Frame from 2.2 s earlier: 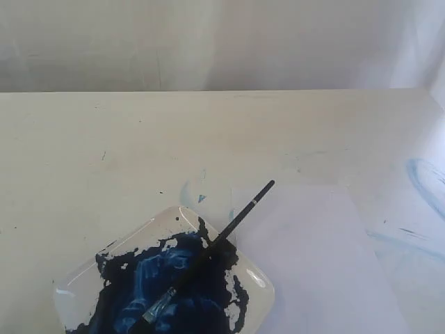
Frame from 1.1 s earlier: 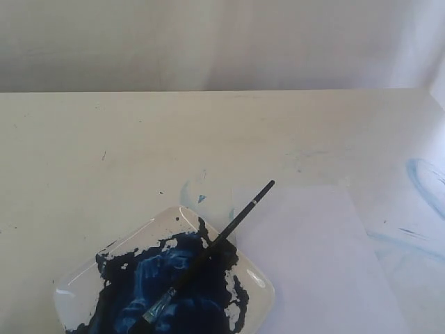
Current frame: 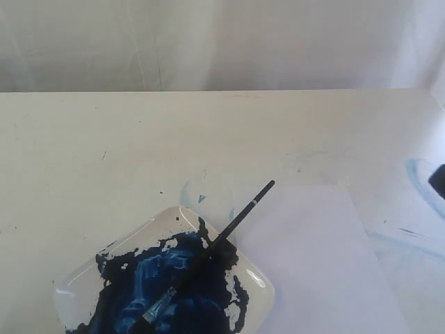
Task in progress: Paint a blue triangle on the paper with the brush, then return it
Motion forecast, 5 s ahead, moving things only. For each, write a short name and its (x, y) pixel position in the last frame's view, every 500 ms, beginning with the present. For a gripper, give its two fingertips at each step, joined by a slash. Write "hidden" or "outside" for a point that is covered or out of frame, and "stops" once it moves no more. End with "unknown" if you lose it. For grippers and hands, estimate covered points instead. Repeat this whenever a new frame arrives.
robot's right gripper: (432, 176)/(432, 176) (301, 185)/(301, 185) (239, 209)/(239, 209) (239, 219)/(239, 219) (224, 214)/(245, 232) (229, 214)/(248, 232) (229, 206)/(247, 225) (227, 214)/(244, 234) (230, 215)/(243, 231) (232, 216)/(242, 229) (236, 218)/(241, 224)

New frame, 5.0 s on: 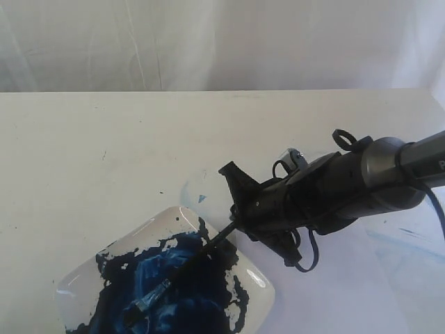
black paintbrush: (199, 254) (195, 231) (220, 177) (224, 159) (195, 115) (180, 102) (193, 136) (209, 172) (209, 154) (201, 159) (191, 170)
robot's right gripper: (236, 218)/(241, 224) (230, 198)/(235, 205) (236, 130)/(242, 135) (225, 113)/(233, 116) (202, 75)/(212, 75) (165, 61)/(175, 62) (173, 104)/(182, 102) (203, 139)/(211, 139) (202, 122)/(210, 122) (187, 127)/(195, 124) (172, 151)/(180, 147)

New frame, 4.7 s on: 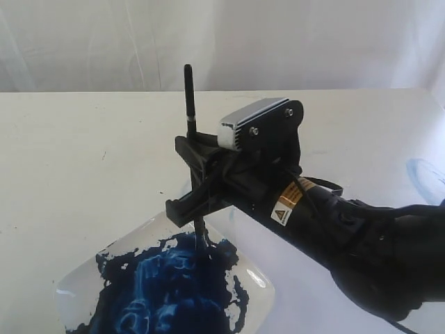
black paintbrush: (195, 167) (188, 172) (178, 170) (188, 171) (190, 140) (203, 143) (201, 152) (196, 148) (217, 115) (291, 96) (319, 78)
robot's right gripper: (178, 145)/(186, 140) (170, 154)/(178, 149) (160, 153)/(168, 148) (171, 153)/(179, 148) (174, 110)/(183, 106) (193, 103)/(202, 102) (191, 126)/(200, 125) (184, 117)/(193, 115) (210, 79)/(219, 80) (298, 31)/(307, 33) (330, 22)/(339, 23)

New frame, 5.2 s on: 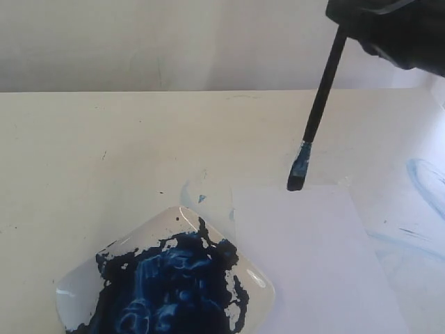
black paintbrush: (330, 71) (378, 81) (382, 88) (375, 99) (368, 107) (352, 109) (338, 109) (327, 114) (314, 117) (309, 124) (307, 134)
robot's left gripper: outside (141, 113)/(144, 113) (219, 98)/(221, 98) (269, 147)/(271, 147) (266, 187)/(268, 188) (264, 198)/(266, 199) (261, 196)/(263, 197) (260, 202)/(262, 204) stops
robot's right gripper: (327, 1)/(335, 2) (369, 18)/(377, 17) (387, 11)/(396, 10) (368, 36)/(376, 35) (370, 41)/(378, 41) (350, 53)/(357, 54) (328, 65)/(334, 65) (319, 73)/(325, 73) (306, 83)/(311, 82) (299, 104)/(303, 103) (299, 105)/(304, 103)

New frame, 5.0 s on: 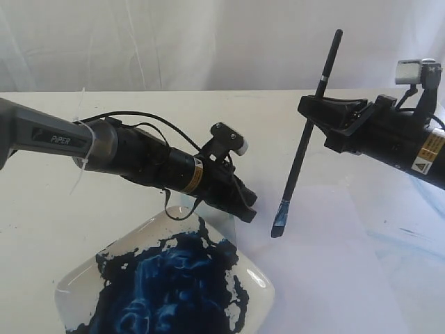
black paintbrush: (307, 134) (308, 137) (310, 141) (316, 138) (329, 131) (337, 125) (341, 121) (342, 109) (344, 99) (346, 110) (326, 128)
robot's right gripper: (299, 105)/(304, 103) (300, 108)/(305, 106) (303, 111)/(308, 109) (308, 109)/(313, 107) (323, 102)/(328, 100) (331, 97)/(337, 96) (338, 92)/(344, 91) (349, 60)/(356, 58) (334, 58)/(341, 57) (351, 60)/(359, 61) (321, 96)/(329, 97)

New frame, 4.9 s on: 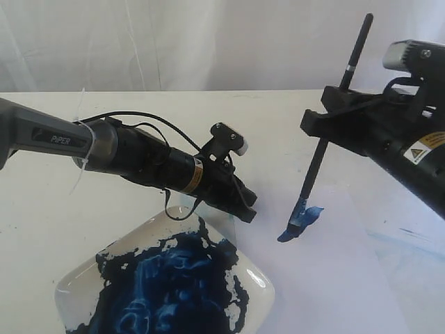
black paintbrush: (328, 127) (320, 133) (317, 139) (317, 143) (316, 144) (325, 138) (330, 132) (326, 140) (334, 148) (366, 152) (385, 154)
robot's right gripper: (324, 93)/(332, 93) (317, 101)/(325, 101) (315, 107)/(323, 107) (314, 108)/(322, 109) (313, 113)/(321, 113) (321, 107)/(329, 108) (327, 100)/(336, 100) (323, 109)/(331, 110) (331, 116)/(339, 117) (366, 118)/(375, 119) (382, 116)/(391, 117)

